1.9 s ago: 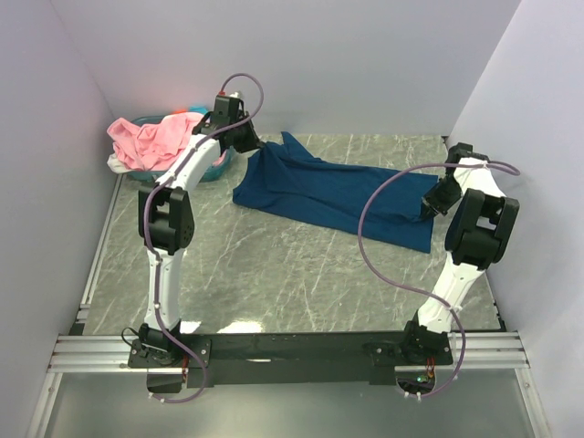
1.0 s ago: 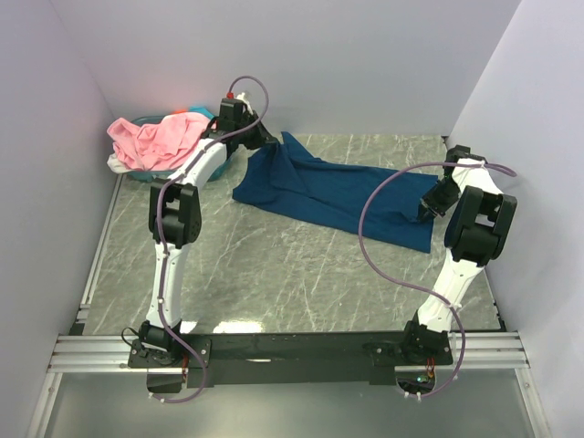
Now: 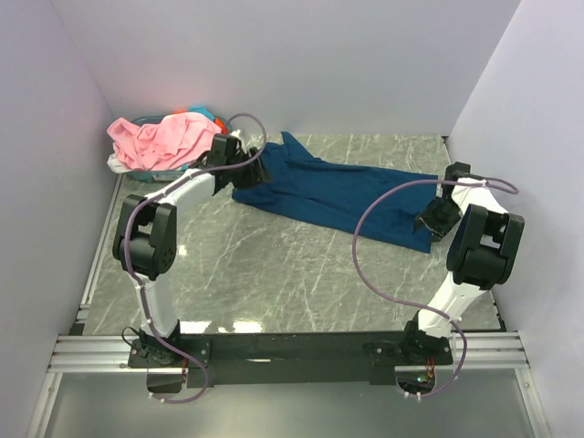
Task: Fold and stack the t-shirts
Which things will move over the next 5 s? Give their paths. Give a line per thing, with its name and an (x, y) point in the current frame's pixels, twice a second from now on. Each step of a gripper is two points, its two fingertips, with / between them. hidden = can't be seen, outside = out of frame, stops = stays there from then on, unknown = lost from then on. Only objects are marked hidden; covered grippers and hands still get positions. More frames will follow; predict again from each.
dark blue t-shirt: (335, 193) (335, 193) (338, 195) (342, 197) (346, 199) (348, 200) (348, 200) (347, 200) (339, 209) (337, 217) (336, 220)
robot's left gripper: (256, 185)/(271, 179) (251, 201)/(266, 195) (243, 204)/(258, 198) (238, 213)/(249, 208) (241, 213)/(252, 209) (243, 206)/(253, 202) (249, 203)/(252, 202) (247, 212)/(247, 212) (238, 233)/(238, 233) (231, 244)/(232, 243) (223, 241)/(235, 235)
robot's right gripper: (416, 234)/(427, 243) (422, 246)/(432, 254) (426, 251)/(426, 251) (436, 264)/(436, 264) (436, 264)/(436, 264) (436, 264)/(436, 264) (436, 264)/(436, 264) (436, 264)/(436, 264) (438, 268)/(438, 268) (441, 272)/(441, 272) (439, 244)/(452, 255)

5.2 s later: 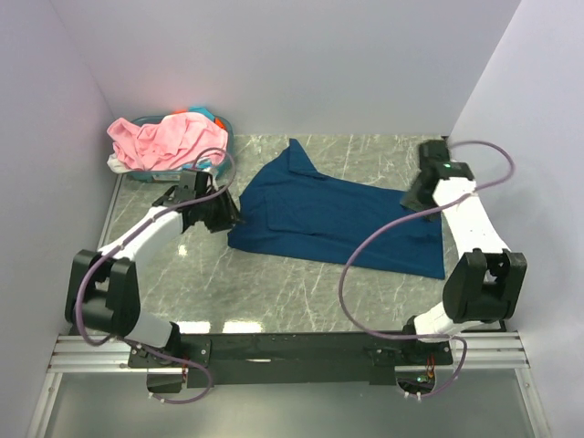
robot's left gripper: (234, 226)/(245, 221) (248, 234)/(256, 230) (246, 240)/(254, 237) (245, 240)/(253, 238) (245, 240)/(252, 237) (244, 240)/(252, 237) (245, 240)/(252, 237) (245, 240)/(252, 237) (245, 240)/(252, 237) (245, 239)/(255, 233) (252, 203)/(265, 198)
robot's right gripper: (409, 211)/(422, 219) (305, 200)/(317, 202) (265, 224)/(275, 224) (267, 225)/(276, 225) (268, 229)/(276, 228) (273, 229)/(273, 229) (285, 219)/(285, 219) (304, 206)/(304, 206) (315, 199)/(315, 199) (325, 195)/(334, 197) (367, 207)/(376, 211)

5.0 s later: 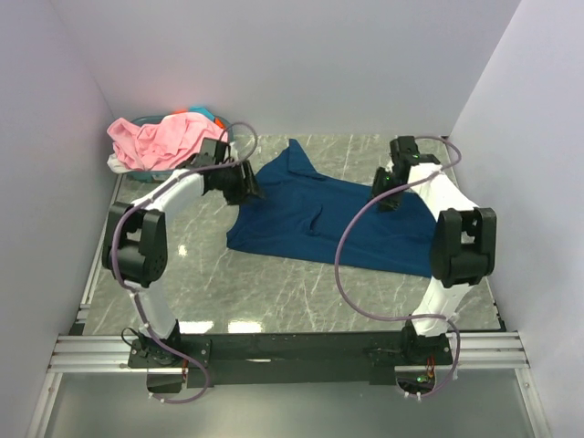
dark blue t-shirt: (336, 220) (336, 220) (336, 220) (329, 231) (325, 238) stops
robot's left gripper: (252, 203)/(265, 197) (271, 218)/(283, 213) (270, 220)/(282, 215) (263, 232)/(275, 227) (257, 245)/(271, 241) (271, 190)/(286, 186) (268, 180)/(281, 175) (264, 178)/(277, 173) (266, 178)/(278, 173) (268, 166)/(279, 161) (272, 159)/(283, 154)
robot's right gripper: (367, 207)/(376, 211) (396, 229)/(404, 234) (400, 241)/(407, 246) (399, 252)/(406, 257) (402, 262)/(409, 268) (426, 205)/(434, 210) (429, 206)/(437, 211) (428, 210)/(435, 215) (430, 214)/(431, 215) (429, 215)/(429, 215) (427, 211)/(427, 211)

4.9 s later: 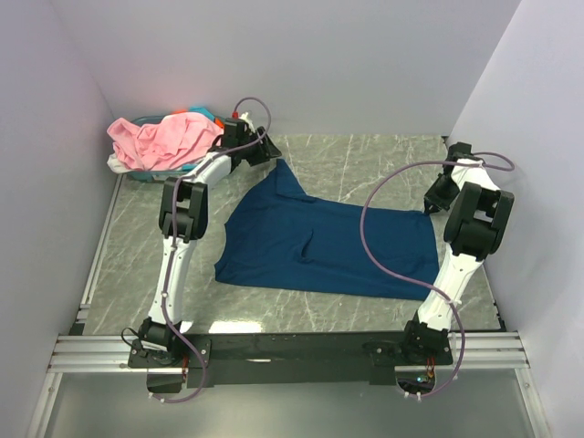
dark blue t-shirt: (323, 242) (323, 242) (323, 242) (323, 241) (323, 237) (333, 218) (334, 213) (335, 223) (335, 229) stops
robot's left gripper: (270, 159)/(281, 154) (277, 161)/(287, 156) (280, 161)/(284, 159) (283, 160)/(283, 160) (281, 150)/(281, 150) (279, 132)/(279, 132) (270, 119)/(270, 119) (265, 153)/(265, 153) (258, 175)/(258, 175) (260, 193)/(260, 193) (264, 196)/(264, 196)
robot's right gripper: (427, 213)/(427, 213) (426, 209)/(427, 209) (426, 209)/(426, 209) (426, 210)/(426, 210) (431, 208)/(431, 208) (441, 181)/(441, 181) (439, 185)/(439, 185) (442, 196)/(442, 196) (440, 215)/(440, 215) (438, 221)/(441, 223) (385, 197)/(395, 201)

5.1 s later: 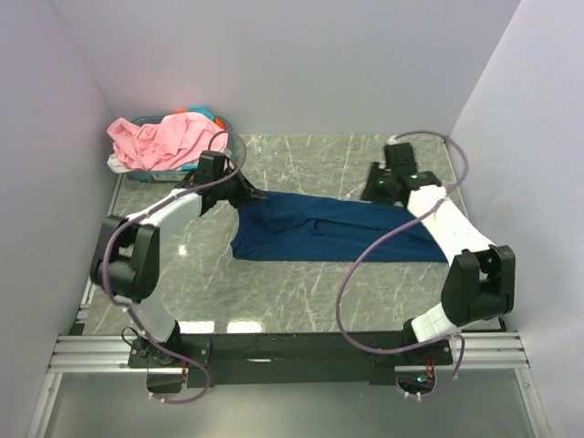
robot's left gripper: (265, 197)/(265, 197) (260, 188)/(260, 188) (259, 195)/(259, 195) (259, 195)/(259, 195) (258, 200)/(258, 200) (265, 203)/(265, 203) (265, 220)/(265, 220) (268, 248)/(268, 248) (265, 254)/(266, 254) (252, 243)/(272, 226) (261, 232)/(274, 221)
robot's right gripper: (362, 197)/(371, 200) (281, 225)/(290, 225) (269, 228)/(278, 227) (268, 229)/(277, 228) (276, 229)/(276, 229) (287, 228)/(287, 228) (303, 239)/(303, 239) (306, 240)/(306, 240) (308, 240)/(308, 240) (312, 237)/(316, 235) (314, 235)/(318, 234)

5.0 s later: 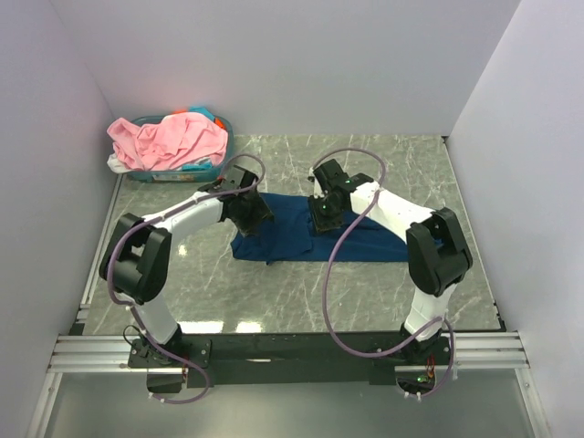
robot's left gripper: (261, 232)/(274, 221) (269, 230)/(280, 221) (268, 230)/(279, 221) (266, 231)/(277, 221) (266, 230)/(278, 221) (265, 204)/(281, 194) (276, 211)/(291, 202) (279, 206)/(293, 197) (287, 188)/(300, 181) (290, 180)/(302, 174) (284, 187)/(296, 177)
robot's right gripper: (313, 235)/(318, 234) (310, 245)/(316, 244) (311, 251)/(314, 250) (316, 250)/(316, 250) (321, 250)/(323, 250) (352, 213)/(355, 213) (361, 211)/(364, 211) (365, 220)/(368, 220) (364, 233)/(367, 234) (371, 240)/(374, 241) (376, 243)/(379, 243)

